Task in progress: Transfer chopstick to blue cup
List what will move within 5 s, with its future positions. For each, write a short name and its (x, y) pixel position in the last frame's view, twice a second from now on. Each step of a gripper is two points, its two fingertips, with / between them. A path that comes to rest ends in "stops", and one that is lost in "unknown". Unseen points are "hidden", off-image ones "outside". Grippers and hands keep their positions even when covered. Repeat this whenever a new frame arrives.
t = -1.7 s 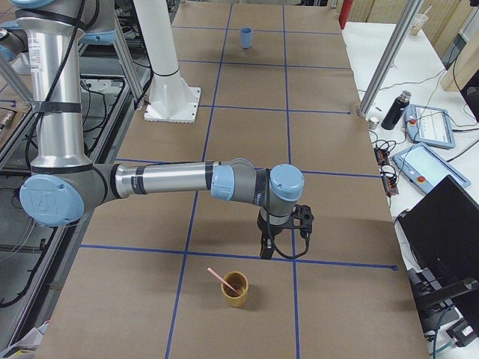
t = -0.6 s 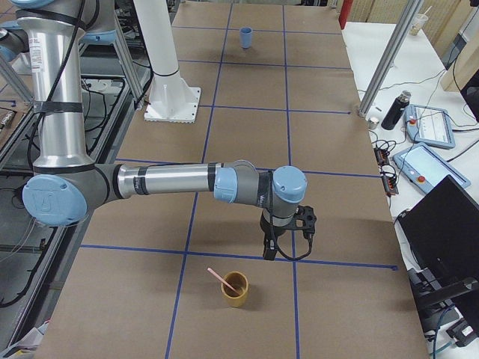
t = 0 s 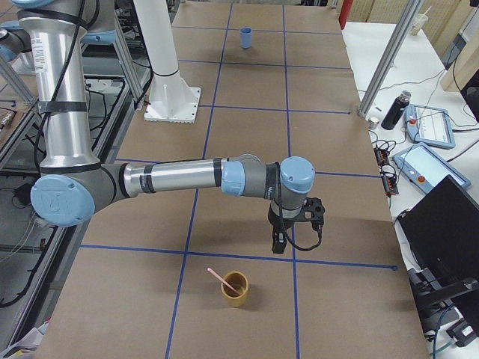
blue cup: (245, 37) (245, 37) (245, 37) (245, 37) (245, 37) (246, 37) (250, 37) (254, 37) (270, 44) (274, 61) (276, 80)
robot's left gripper: outside outside/(264, 3) (255, 9)/(255, 14) (249, 19)/(249, 24) (248, 23)/(248, 29) (246, 29)/(246, 34) (246, 33)/(246, 34) (252, 32)/(252, 32) (269, 42)/(270, 43) (272, 64)/(272, 64) (274, 79)/(274, 79)

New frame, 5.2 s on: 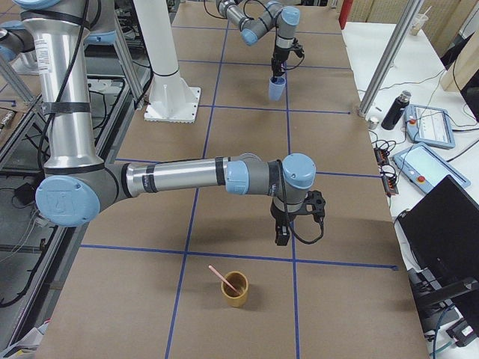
blue cup: (276, 88) (273, 94) (272, 96) (272, 99) stops
robot's left gripper: (273, 82)/(273, 83) (270, 88)/(270, 89) (269, 92)/(269, 93) (270, 94)/(271, 95) (271, 92)/(272, 96) (273, 81)/(278, 89) (272, 64)/(276, 72) (270, 41)/(272, 49) (275, 24)/(277, 32) (276, 19)/(277, 27) (276, 20)/(277, 28)
robot's right gripper: (276, 216)/(278, 241) (276, 216)/(278, 241) (276, 215)/(278, 241) (276, 215)/(278, 240) (277, 214)/(279, 239) (277, 213)/(280, 238) (278, 212)/(280, 238) (276, 214)/(278, 239) (264, 223)/(267, 249) (254, 243)/(257, 271) (235, 251)/(232, 280)

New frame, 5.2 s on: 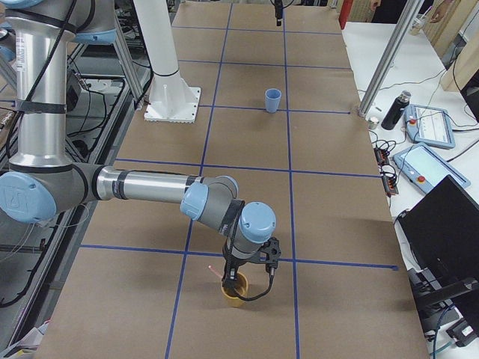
pink chopstick: (226, 281) (226, 281) (226, 281) (226, 281) (226, 281) (227, 280) (227, 279) (226, 279) (227, 275) (228, 266) (220, 259)
robot's right gripper: (230, 251)/(226, 280) (223, 252)/(216, 280) (220, 254)/(213, 282) (219, 257)/(213, 283) (218, 259)/(213, 278) (218, 262)/(215, 274) (218, 266)/(217, 272) (214, 270)/(213, 274) (218, 265)/(217, 268) (216, 255)/(215, 258) (206, 249)/(205, 252)

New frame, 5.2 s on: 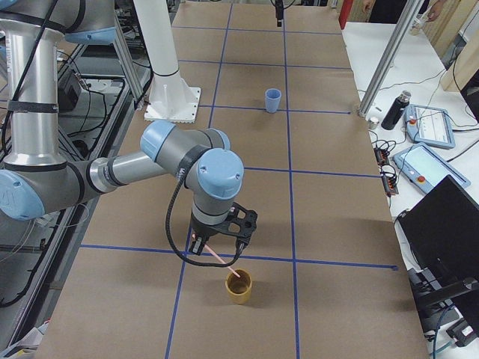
pink chopstick: (216, 256) (238, 224) (287, 159) (301, 116) (301, 83) (284, 71) (269, 70) (267, 73) (268, 78) (267, 83) (266, 87)
robot's right gripper: (203, 242)/(202, 244) (231, 200)/(230, 203) (278, 143)/(278, 146) (296, 99)/(296, 101) (289, 67)/(289, 69) (267, 53)/(266, 54) (256, 54)/(255, 55) (258, 59)/(258, 60) (259, 64)/(258, 66) (261, 70)/(260, 72) (263, 74)/(263, 76)

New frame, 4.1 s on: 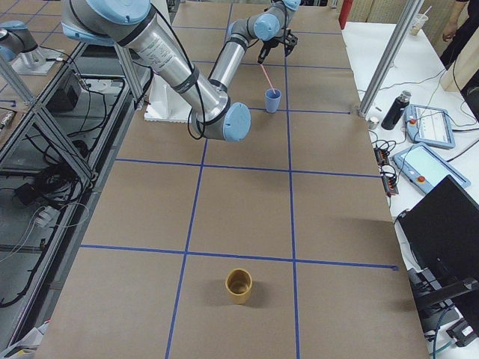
pink chopstick: (268, 79) (267, 83) (266, 88) stops
robot's left gripper: (275, 19)/(277, 28) (276, 17)/(278, 27) (276, 17)/(278, 26) (277, 15)/(279, 24) (281, 7)/(283, 16) outside/(284, 4) outside outside outside outside outside
robot's right gripper: (259, 65)/(259, 66) (261, 71)/(261, 73) (264, 74)/(263, 76) (275, 68)/(272, 79) (300, 88)/(298, 104) (306, 143)/(310, 163) (287, 191)/(293, 214) (273, 212)/(279, 237) (263, 233)/(267, 259) stops

